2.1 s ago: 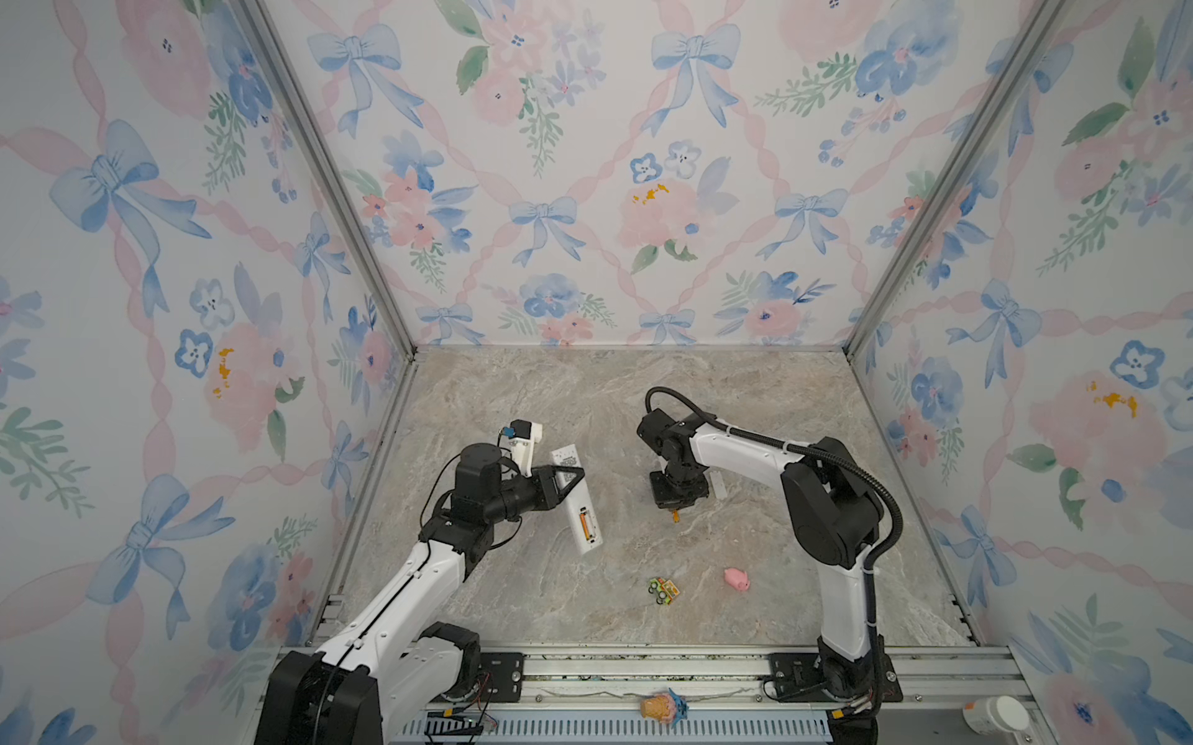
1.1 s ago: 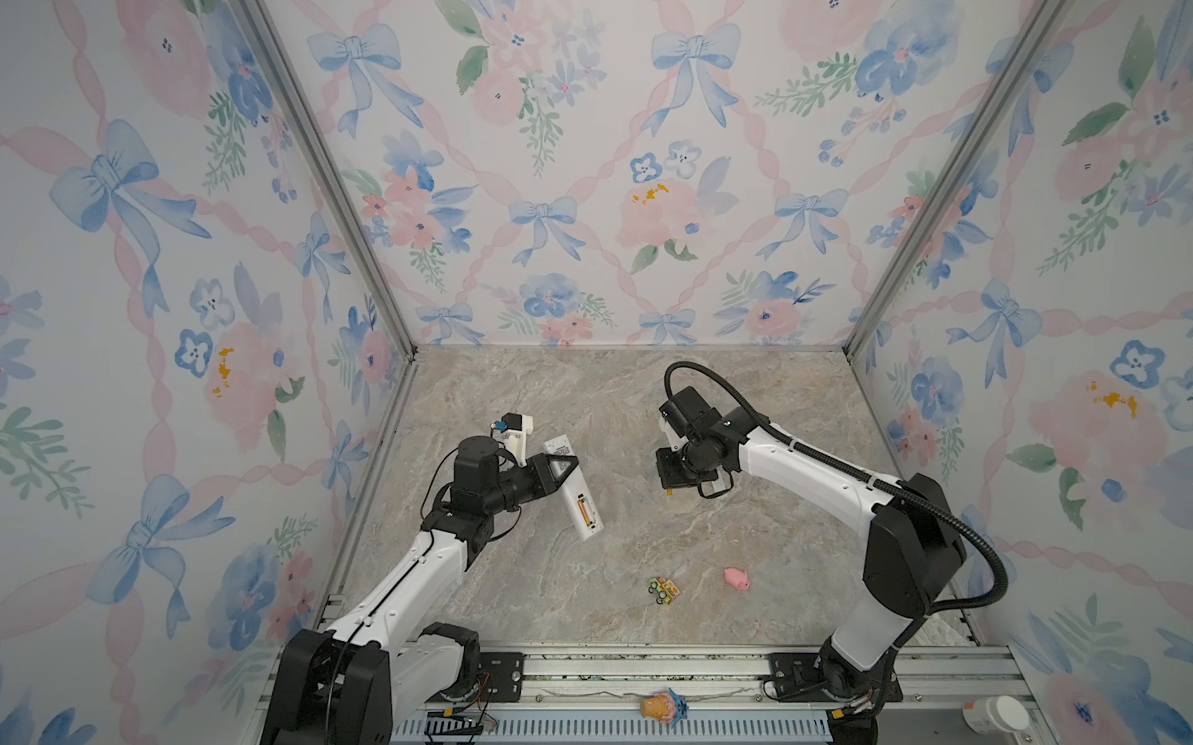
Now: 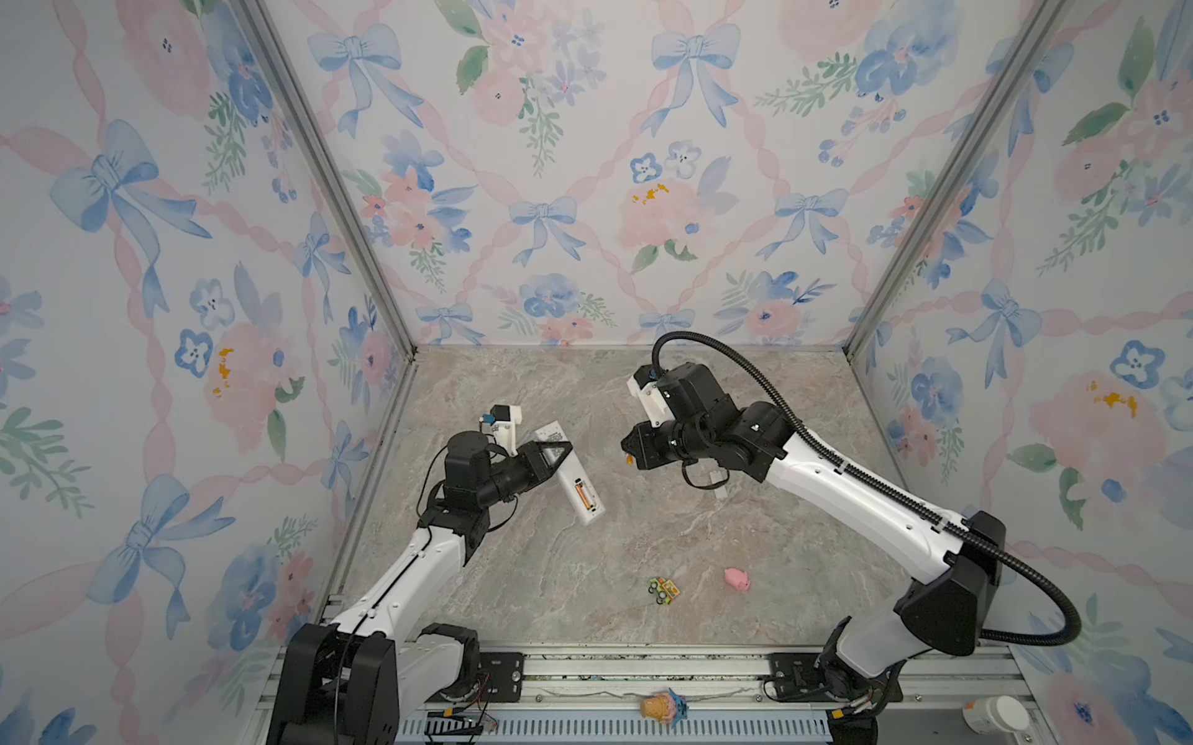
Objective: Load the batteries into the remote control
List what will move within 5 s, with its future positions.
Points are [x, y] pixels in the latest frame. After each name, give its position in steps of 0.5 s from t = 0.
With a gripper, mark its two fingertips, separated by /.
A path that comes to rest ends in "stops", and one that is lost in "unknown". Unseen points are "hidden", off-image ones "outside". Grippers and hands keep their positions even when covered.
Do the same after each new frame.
white remote control: [569, 473] [570, 473] [570, 479] [567, 488] [565, 488] [565, 495] [563, 509] [563, 512] [557, 501] stops
orange battery: [630, 456] [630, 456] [662, 475] [664, 505] hidden hidden [660, 523] [654, 527] [652, 533] [647, 536] [643, 540]
robot's left gripper: [566, 450]/[569, 448] [566, 449]/[569, 447] [565, 456]/[569, 454] [563, 464]/[566, 462] [562, 464]/[565, 462] [562, 472]/[565, 470] [561, 489]/[565, 487] [560, 488]/[564, 486] [555, 479]/[559, 476] stops
robot's right gripper: [623, 446]/[626, 445] [624, 446]/[627, 445] [658, 463]/[662, 463] [657, 498]/[660, 497] [654, 508]/[656, 505] [655, 518]/[657, 516] [653, 520]/[659, 514] [645, 507]/[657, 497] [636, 480]/[663, 477] [641, 465]/[674, 493] [624, 498]/[643, 531]

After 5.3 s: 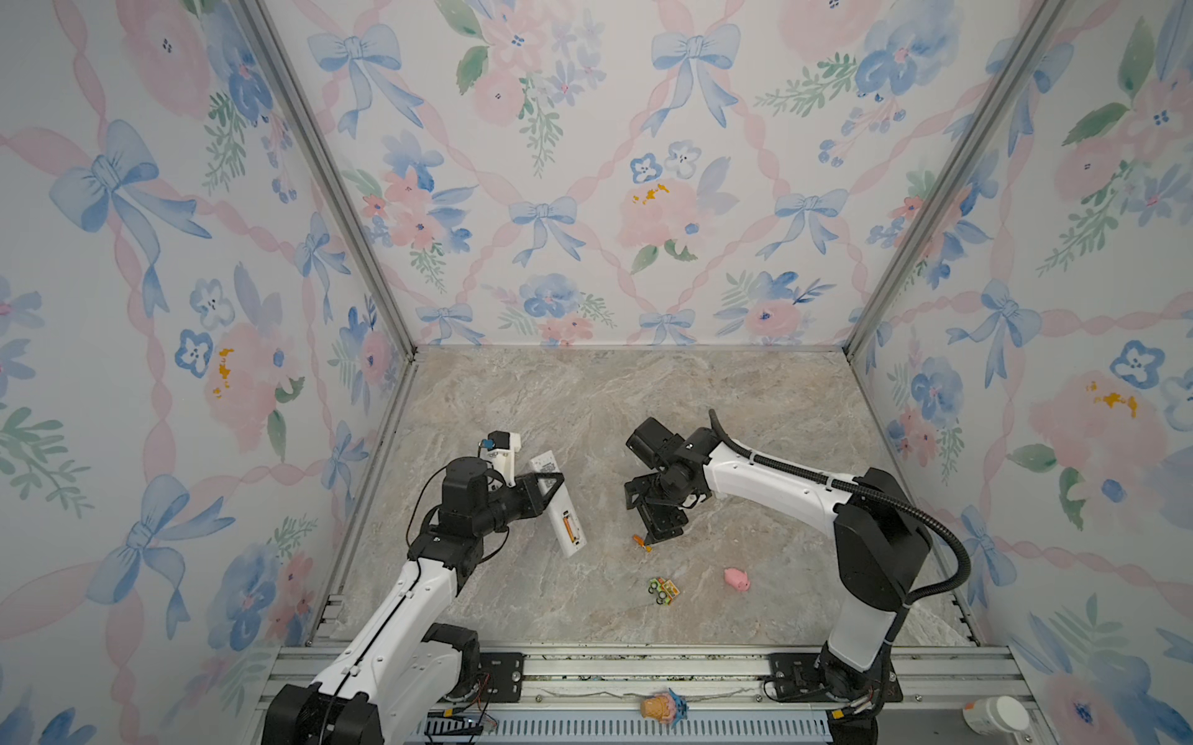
robot's right gripper: [630, 510]/[646, 544] [630, 518]/[644, 549] [632, 521]/[644, 550] [634, 527]/[645, 553] stops

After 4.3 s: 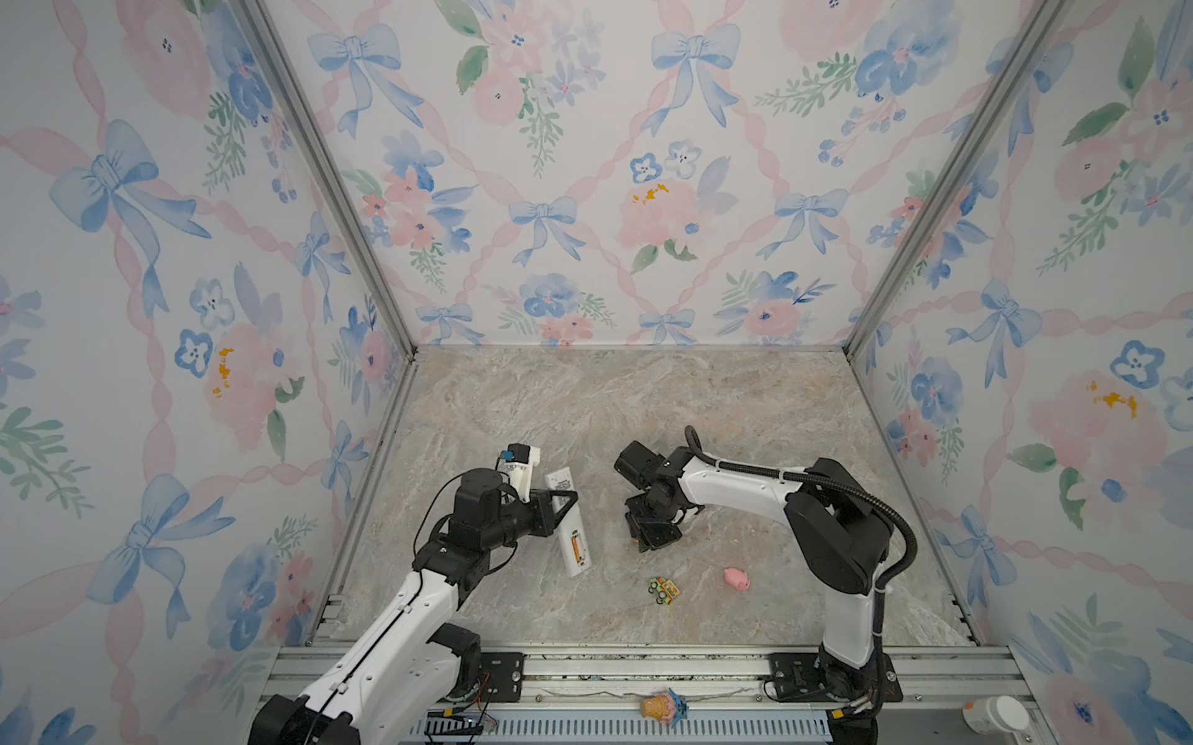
robot's right gripper: [636, 536]/[644, 550] [636, 533]/[645, 543] [637, 536]/[645, 542] [637, 533]/[645, 536] [645, 533]/[654, 532] [647, 533]/[662, 528] [651, 537]/[665, 532] stops

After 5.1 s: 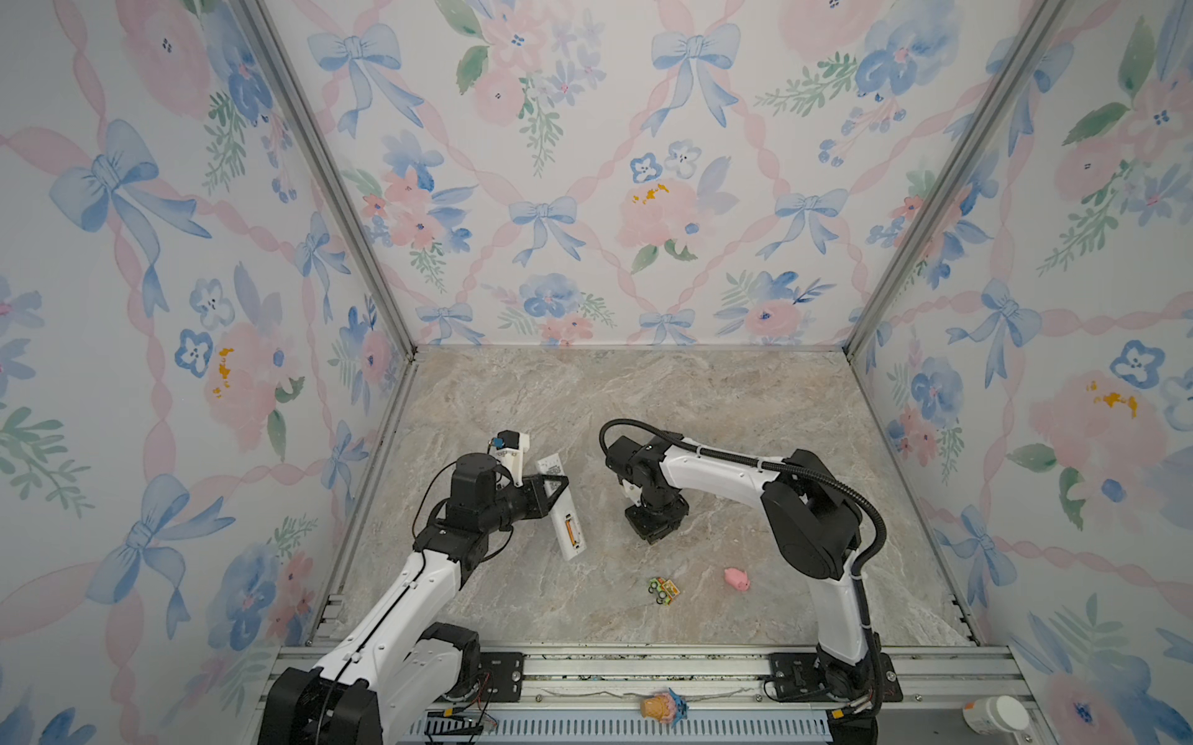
white remote control: [561, 507] [561, 507] [564, 500] [565, 497] [567, 491] [569, 486] stops
robot's right gripper: [650, 543]/[659, 537] [653, 541]/[657, 538] [651, 535]/[654, 533] [642, 527]/[645, 525] [613, 507]/[616, 505] [609, 515]/[613, 513] stops

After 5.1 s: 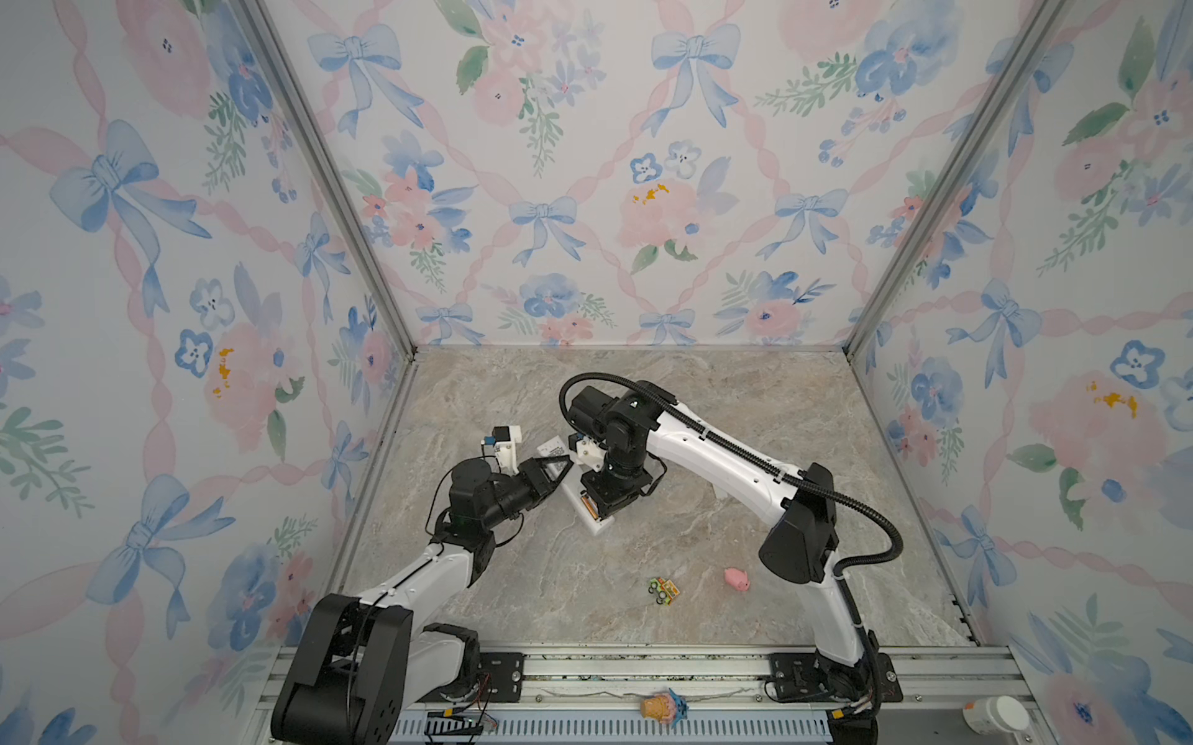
robot's right gripper: [603, 514]/[607, 513] [603, 514]/[606, 512] [602, 514]/[607, 511] [601, 513]/[610, 508] [599, 513]/[612, 505] [594, 497]/[610, 489] [608, 489]/[625, 469] [616, 515]/[629, 477] [615, 518]/[623, 478] [618, 527]/[619, 498] [616, 527]/[616, 511]

